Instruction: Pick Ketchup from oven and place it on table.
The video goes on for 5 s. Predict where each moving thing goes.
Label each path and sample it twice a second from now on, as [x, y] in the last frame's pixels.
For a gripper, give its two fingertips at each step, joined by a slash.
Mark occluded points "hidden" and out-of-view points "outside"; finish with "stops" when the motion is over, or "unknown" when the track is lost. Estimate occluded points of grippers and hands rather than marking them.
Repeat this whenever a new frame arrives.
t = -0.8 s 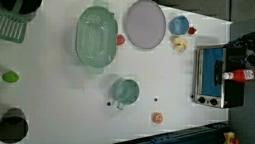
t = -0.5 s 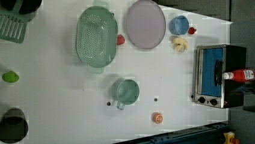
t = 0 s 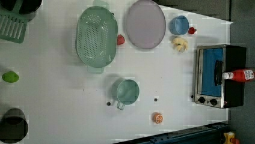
red ketchup bottle: [241, 76] [241, 76] [241, 76] [241, 76] [240, 75] [238, 77] [237, 73] [206, 71] [180, 69] [174, 72] [169, 74]
black robot gripper: outside outside outside [244, 70]/[245, 83] [244, 69]/[244, 82] [241, 71]/[242, 83] [240, 67]/[242, 79] [208, 63]/[213, 75] [181, 60]/[189, 71] [179, 57]/[187, 69] [176, 54]/[185, 68]

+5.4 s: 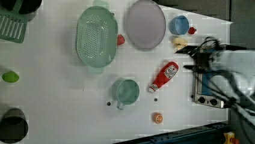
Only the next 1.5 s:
black robot gripper: [175, 53]/[183, 66] [207, 39]/[217, 59] [235, 41]/[238, 61] [242, 49]/[248, 69]

